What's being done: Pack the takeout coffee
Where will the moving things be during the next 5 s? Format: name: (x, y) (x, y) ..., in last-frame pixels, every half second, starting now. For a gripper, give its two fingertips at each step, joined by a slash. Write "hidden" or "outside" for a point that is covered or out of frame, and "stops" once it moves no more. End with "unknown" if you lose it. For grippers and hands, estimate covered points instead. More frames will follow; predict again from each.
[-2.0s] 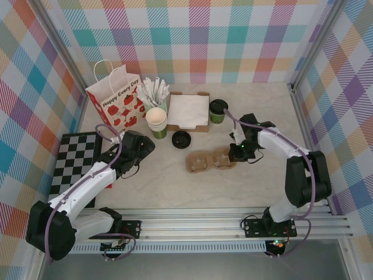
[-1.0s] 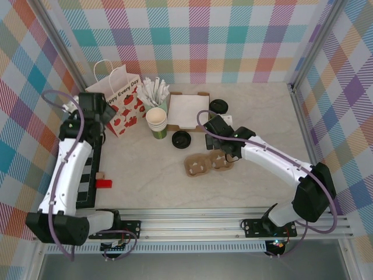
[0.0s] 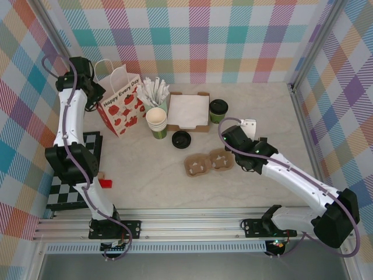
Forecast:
red and white paper bag: (117, 101) (110, 125) (107, 144) (119, 149) (136, 155) (151, 160) (158, 156) (161, 156) (165, 156) (166, 156) (176, 156)
brown cardboard cup carrier: (209, 163) (209, 163) (209, 163) (209, 163) (209, 163) (219, 160) (234, 154) (236, 150) (238, 145) (237, 145) (235, 144)
robot's left gripper: (95, 100)/(96, 99) (84, 112)/(84, 112) (82, 145)/(82, 145) (107, 154)/(107, 154) (112, 153)/(112, 153) (123, 150)/(123, 150) (135, 150)/(136, 150) (124, 129)/(146, 124) (153, 113)/(165, 125) (162, 116)/(164, 119) (167, 119)/(167, 119)
robot's right gripper: (233, 138)/(257, 140) (221, 141)/(244, 141) (214, 140)/(236, 141) (201, 157)/(217, 154) (201, 164)/(212, 161) (211, 159)/(216, 158) (235, 150)/(240, 149) (233, 145)/(238, 145) (235, 142)/(240, 143) (234, 142)/(238, 142) (231, 142)/(236, 142)

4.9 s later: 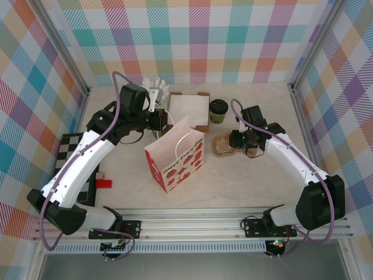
red and white paper bag: (175, 156) (178, 157) (182, 156) (183, 156) (185, 155) (188, 155) (190, 153) (191, 153) stops
brown cardboard cup carrier: (235, 145) (234, 139) (213, 99) (191, 118) (187, 131) (188, 140) (191, 142) stops
robot's left gripper: (167, 118)/(167, 118) (167, 121)/(167, 121) (172, 118)/(172, 118) (171, 117)/(171, 117) (169, 116)/(169, 116) (171, 114)/(171, 114) (173, 110)/(173, 110) (161, 114)/(175, 116) (169, 151)/(185, 155) (185, 152)/(197, 152) (195, 146)/(195, 147)
robot's right gripper: (232, 141)/(236, 142) (231, 136)/(235, 136) (214, 94)/(218, 94) (186, 116)/(188, 116) (184, 130)/(186, 130) (184, 140)/(188, 139) (192, 141)/(196, 140) stops

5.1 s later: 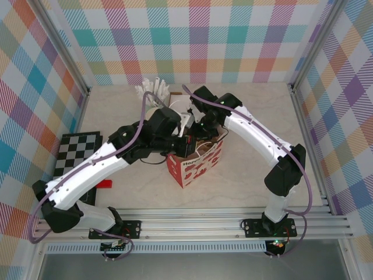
red and white paper bag: (193, 154) (194, 155) (194, 156) (195, 157) (195, 157) (195, 158) (194, 158) (192, 159) (191, 159) (188, 157) (184, 158)
brown cardboard cup carrier: (191, 144) (191, 144) (192, 145) (192, 145) (192, 145) (192, 146) (191, 148) (189, 150) (188, 151) (186, 151) (183, 156)
robot's left gripper: (195, 146)/(195, 146) (199, 158)/(202, 165) (178, 141)/(193, 161) (177, 143)/(198, 149) (188, 144)/(200, 145) (202, 150)/(206, 155) (204, 163)/(206, 174) (175, 137)/(189, 161) (148, 108)/(171, 112) (170, 108)/(170, 108) (169, 106)/(169, 106)
robot's right gripper: (191, 141)/(195, 140) (190, 144)/(195, 143) (191, 144)/(195, 144) (191, 143)/(195, 143) (190, 143)/(194, 143) (190, 144)/(194, 144) (190, 148)/(194, 147) (191, 151)/(194, 151) (190, 151)/(193, 151) (189, 150)/(193, 150) (185, 153)/(188, 153)

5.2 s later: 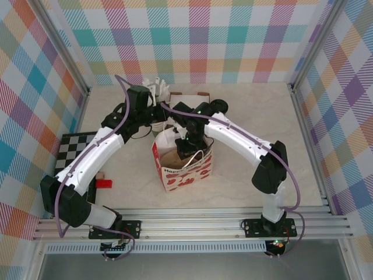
robot's left gripper: (169, 109)/(169, 109) (162, 105)/(162, 105) (159, 108)/(159, 108) (161, 111)/(161, 111) (162, 106)/(162, 106) (161, 113)/(161, 113) (161, 113)/(161, 113) (163, 110)/(163, 110) (160, 113)/(160, 113) stops
robot's right gripper: (183, 159)/(187, 158) (182, 158)/(185, 157) (182, 166)/(185, 164) (182, 165)/(185, 164) (187, 170)/(190, 169) (187, 172)/(189, 171) (186, 174)/(189, 173) (188, 176)/(191, 174) (187, 179)/(195, 175) (185, 170)/(191, 167) (190, 175)/(193, 174)

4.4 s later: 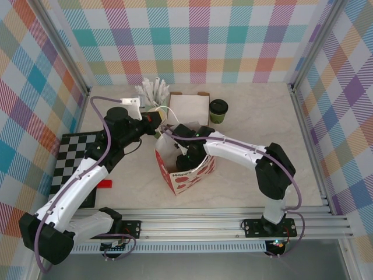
robot's right gripper: (183, 171)/(192, 166) (190, 175)/(193, 174) (189, 176)/(192, 174) (193, 174)/(196, 172) (192, 175)/(196, 172) (192, 175)/(198, 171) (194, 176)/(200, 172) (195, 178)/(198, 176) (190, 172)/(195, 169) (182, 166)/(193, 160) (171, 153)/(192, 145)

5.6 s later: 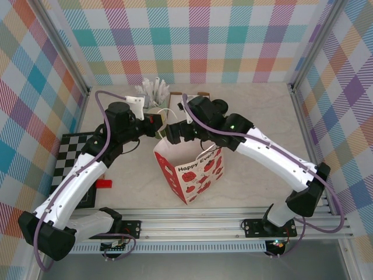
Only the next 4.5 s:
red and white paper bag: (189, 164) (193, 160) (197, 156) (198, 154) (199, 153) (195, 152) (180, 147) (181, 148) (182, 148) (184, 146)
robot's left gripper: (162, 116)/(162, 116) (163, 117)/(163, 117) (163, 116)/(163, 116) (167, 115)/(167, 115) (172, 116)/(172, 116) (172, 115)/(172, 115) (174, 112)/(174, 112) (173, 111)/(173, 111) (175, 109)/(175, 109) (174, 106)/(175, 107)
robot's right gripper: (170, 131)/(191, 123) (160, 124)/(179, 110) (175, 106)/(191, 91) (176, 117)/(189, 105) (173, 86)/(190, 76) (183, 59)/(203, 51) (193, 113)/(204, 100) (191, 122)/(197, 110) (189, 120)/(191, 113) (191, 117)/(191, 117)

